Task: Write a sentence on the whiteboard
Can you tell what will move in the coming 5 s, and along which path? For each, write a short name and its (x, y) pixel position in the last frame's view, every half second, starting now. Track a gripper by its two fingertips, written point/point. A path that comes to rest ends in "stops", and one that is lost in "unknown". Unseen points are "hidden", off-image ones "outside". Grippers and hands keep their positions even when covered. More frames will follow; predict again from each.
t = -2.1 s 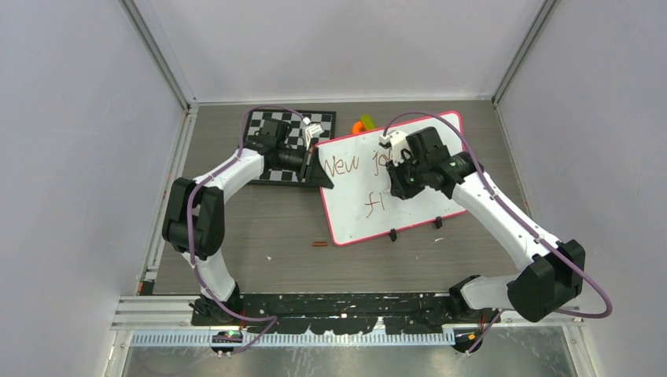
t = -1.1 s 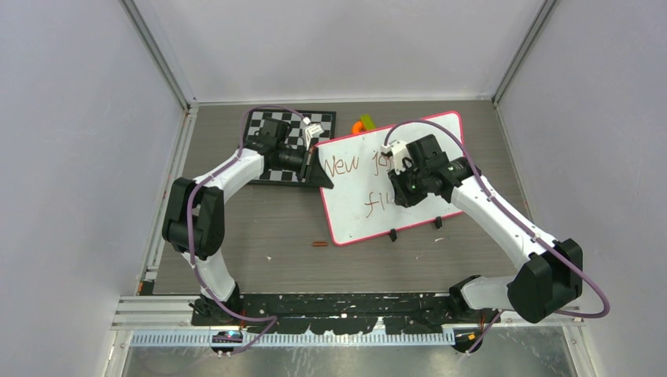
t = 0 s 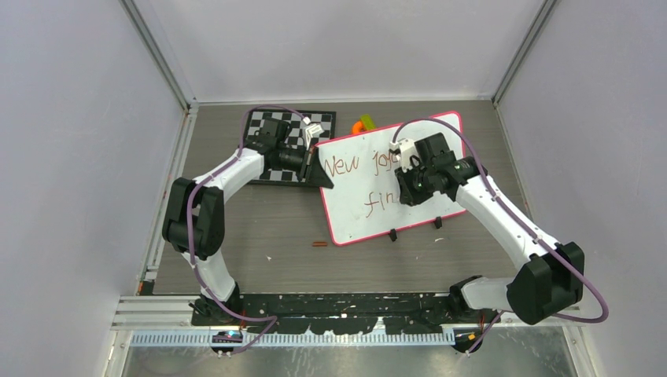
white marker pen: (407, 197) (411, 194) (416, 191) (412, 189) (410, 190) (413, 185) (417, 179) (417, 179) (415, 187) (416, 193) (418, 193)
robot's right gripper: (403, 200)/(406, 198) (406, 196)/(410, 194) (411, 195)/(415, 193) (408, 190)/(411, 189) (406, 193)/(409, 191) (409, 200)/(412, 199) (411, 182)/(415, 180) (411, 180)/(415, 178) (410, 191)/(413, 189) (411, 197)/(414, 195) (415, 195)/(418, 193)

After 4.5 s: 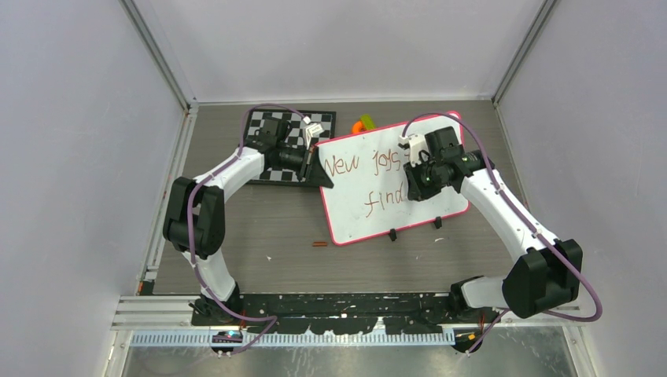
white marker pen: (416, 193) (418, 193) (421, 194) (420, 194) (409, 185) (400, 183) stops
robot's left gripper: (332, 184)/(332, 184) (332, 184)/(332, 184) (332, 183)/(332, 184) (332, 183)/(333, 183) (317, 169)/(323, 175) (285, 210)/(291, 222) (301, 240)/(302, 256) (314, 240)/(312, 256) (318, 237)/(316, 253) (316, 234)/(312, 251) (320, 242)/(318, 251)
robot's right gripper: (411, 197)/(414, 195) (415, 195)/(418, 193) (417, 195)/(420, 193) (416, 196)/(419, 194) (405, 184)/(407, 182) (397, 183)/(400, 181) stops

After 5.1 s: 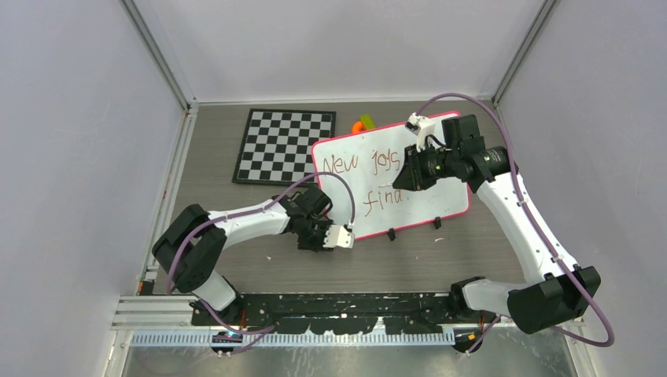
white marker pen: (398, 185) (393, 181) (362, 197) (358, 199) stops
red marker cap: hidden (319, 244) (329, 211) (331, 209) (331, 210) (332, 210) (331, 211) (334, 210) (338, 206) (340, 201) (337, 201)
robot's left gripper: (319, 244)/(318, 251) (316, 242)/(315, 246) (326, 209)/(326, 214) (328, 209)/(329, 213) (328, 208)/(329, 213) (330, 210)/(330, 214) (328, 210)/(328, 215) (330, 210)/(331, 214) (337, 208)/(337, 212) (340, 202)/(341, 206) (336, 202)/(337, 206)
robot's right gripper: (395, 185)/(398, 183) (389, 183)/(392, 181) (363, 196)/(364, 195) (358, 198)/(359, 198) (358, 199)/(360, 198) (358, 200)/(359, 199) (360, 200)/(361, 199) (360, 201)/(361, 200) (360, 202)/(361, 201) (355, 201)/(357, 200) (350, 201)/(351, 200)

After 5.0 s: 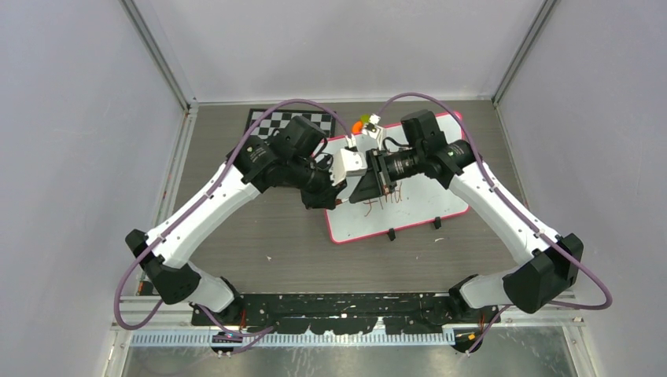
white marker pen: (356, 199) (354, 185) (351, 171) (350, 171) (349, 176) (319, 164) (279, 146) (252, 158) (252, 195) (257, 217) (264, 220)
red marker cap: (337, 201) (335, 187) (333, 174) (332, 175) (332, 180) (303, 171) (265, 157) (239, 170) (238, 206) (242, 227) (250, 231)
robot's left gripper: (336, 202)/(336, 206) (312, 153)/(321, 165) (332, 164)/(333, 164) (339, 176)/(339, 176) (338, 182)/(338, 182) (332, 182)/(333, 184) (293, 155)/(295, 156) (233, 182)/(235, 182) (235, 225)/(237, 226) (246, 227)/(248, 230) (245, 225)/(254, 235)
robot's right gripper: (350, 201)/(351, 200) (363, 170)/(364, 170) (351, 169)/(352, 168) (351, 171)/(352, 170) (347, 179)/(348, 177) (341, 180)/(342, 180) (369, 141)/(376, 145) (391, 157)/(406, 153) (394, 169)/(409, 166) (395, 170)/(412, 167) (397, 174)/(415, 170)

